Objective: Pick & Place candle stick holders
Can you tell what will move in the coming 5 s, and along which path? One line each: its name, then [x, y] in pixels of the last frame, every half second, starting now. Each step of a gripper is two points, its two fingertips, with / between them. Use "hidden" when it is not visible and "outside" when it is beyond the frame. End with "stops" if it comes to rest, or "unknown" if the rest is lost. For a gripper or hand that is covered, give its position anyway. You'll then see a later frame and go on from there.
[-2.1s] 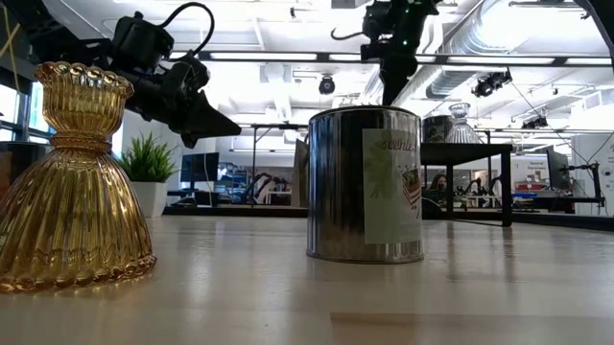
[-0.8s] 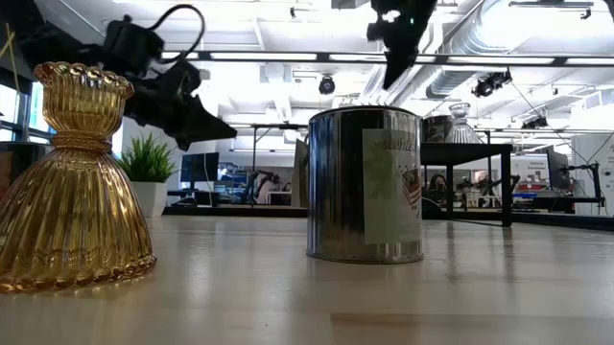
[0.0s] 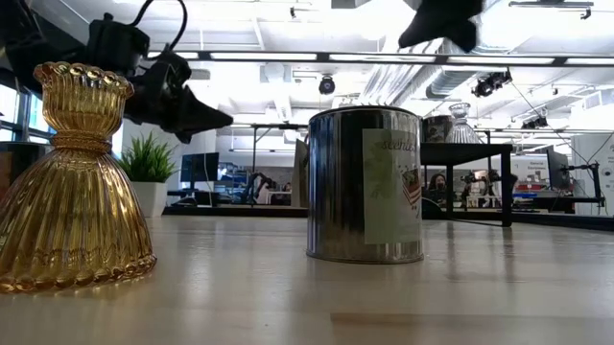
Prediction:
pale green ribbed glass candle holder: hidden hidden hidden hidden hidden hidden hidden hidden [417, 101] [423, 121] [419, 125]
robot's right gripper: [398, 44]/[398, 44] [535, 41]/[535, 41] outside outside outside outside outside [426, 45]/[440, 56] [417, 96]/[426, 98] [421, 119]/[430, 120] [420, 122]/[429, 122]

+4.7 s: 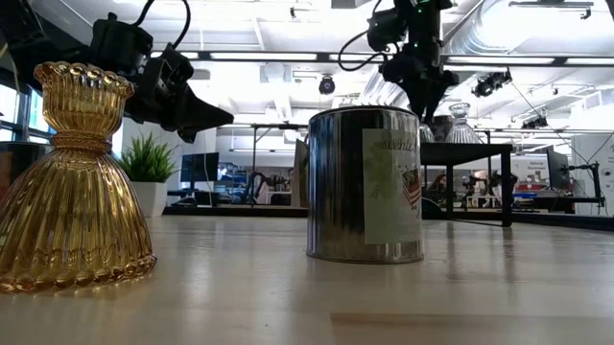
robot's left gripper: [234, 119]/[234, 119] [234, 119]/[234, 119] [234, 119]/[234, 119] [234, 119]/[234, 119] [234, 119]/[234, 119] [234, 119]/[234, 119] [234, 119]/[234, 119] [233, 128]/[233, 128] [235, 114]/[235, 114] [160, 117]/[160, 117] [70, 118]/[64, 109]
robot's right gripper: [420, 122]/[427, 122] [422, 123]/[429, 122] [421, 123]/[430, 122] [420, 123]/[429, 122] [419, 123]/[428, 122] [418, 124]/[430, 122] [415, 94]/[428, 94] [389, 51]/[389, 52] [383, 62]/[383, 62] [408, 79]/[408, 79] [414, 82]/[414, 82]

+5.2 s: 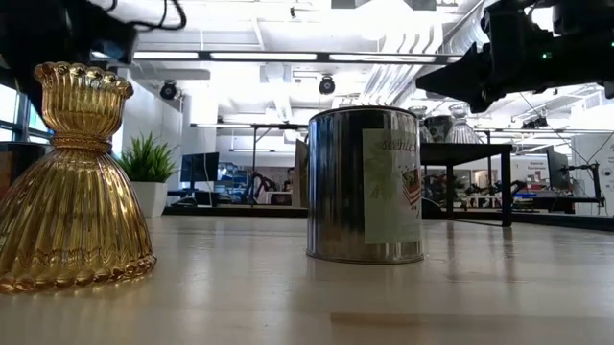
metal tin with orange label: [19, 189] [91, 184] [164, 179] [236, 174] [278, 185] [311, 194] hidden hidden hidden hidden hidden
robot's left gripper: [63, 134]/[58, 130] [47, 151]/[45, 154] [85, 138]/[85, 138] [240, 136]/[240, 136] [319, 147]/[319, 147] [329, 138]/[337, 133] [295, 104]/[295, 103] [251, 151]/[251, 151] [250, 153]/[250, 153] stops
robot's right gripper: [414, 82]/[414, 82] [414, 83]/[414, 83] [414, 83]/[414, 83] [414, 83]/[414, 83] [414, 83]/[414, 83] [414, 84]/[414, 84] [410, 91]/[410, 91] [381, 114]/[379, 116] [368, 155]/[356, 151] [360, 167]/[359, 167] [367, 133]/[367, 133]

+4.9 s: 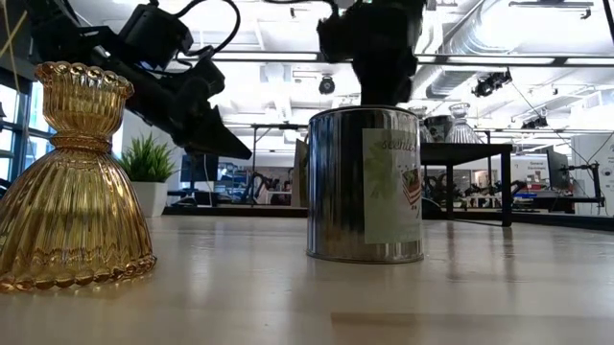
robot's right gripper: [366, 136]/[366, 136] [358, 163]/[360, 163] [357, 125]/[369, 129] [376, 162]/[378, 163] [374, 162]/[376, 164] [380, 161]/[383, 163] [374, 165]/[377, 168] [378, 167]/[378, 167] [370, 109]/[370, 109] [366, 63]/[366, 63] [376, 109]/[376, 109]

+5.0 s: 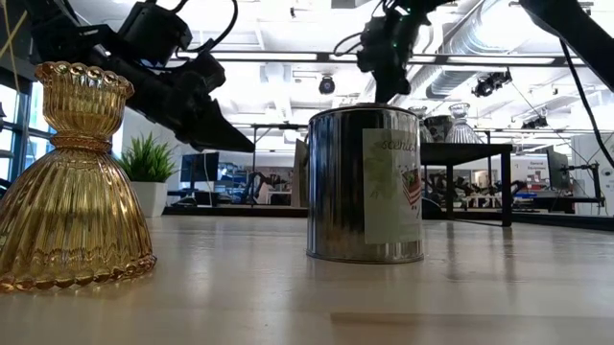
amber ribbed glass candle holder: [77, 178] [77, 178] [77, 178] [77, 178] [77, 178] [77, 178] [77, 178] [77, 178] [77, 178] [87, 175] [140, 159]
robot's left gripper: [254, 149]/[254, 149] [256, 146]/[256, 146] [256, 147]/[256, 147] [255, 147]/[255, 147] [256, 147]/[256, 147] [256, 147]/[256, 147] [249, 128]/[249, 128] [220, 114]/[220, 114] [163, 98]/[160, 95] [148, 89]/[75, 33] [148, 135]/[56, 94]
robot's right gripper: [376, 109]/[376, 109] [375, 113]/[375, 113] [375, 116]/[377, 117] [369, 98]/[372, 100] [377, 110]/[377, 110] [378, 125]/[378, 125] [352, 78]/[352, 78] [341, 55]/[341, 55] [364, 66]/[364, 66] [375, 57]/[375, 57] [374, 44]/[374, 44]

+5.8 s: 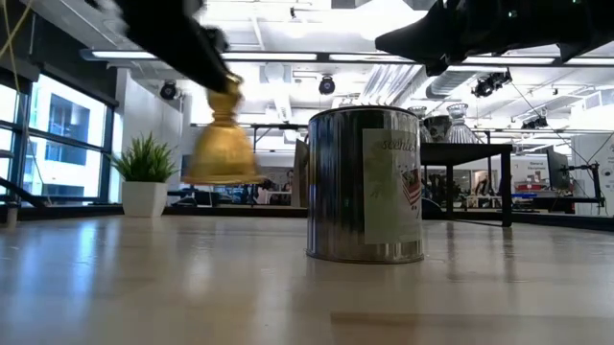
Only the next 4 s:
amber ribbed glass candle holder: [224, 133] hidden hidden hidden hidden hidden hidden [333, 85] [360, 100]
robot's left gripper: [237, 103]/[226, 94] [329, 138]/[331, 133] [355, 169]/[358, 166] [349, 138]/[349, 131] [271, 107]/[271, 106] [247, 120]/[247, 119] [245, 124]/[245, 123] [244, 128]/[244, 127] [243, 129]/[243, 128]
robot's right gripper: [374, 41]/[374, 41] [374, 49]/[374, 49] [374, 56]/[374, 56] [371, 55]/[371, 55] [359, 80]/[360, 82] [324, 133]/[343, 146] [331, 174]/[348, 177] [318, 128]/[328, 135] [351, 79]/[360, 83]

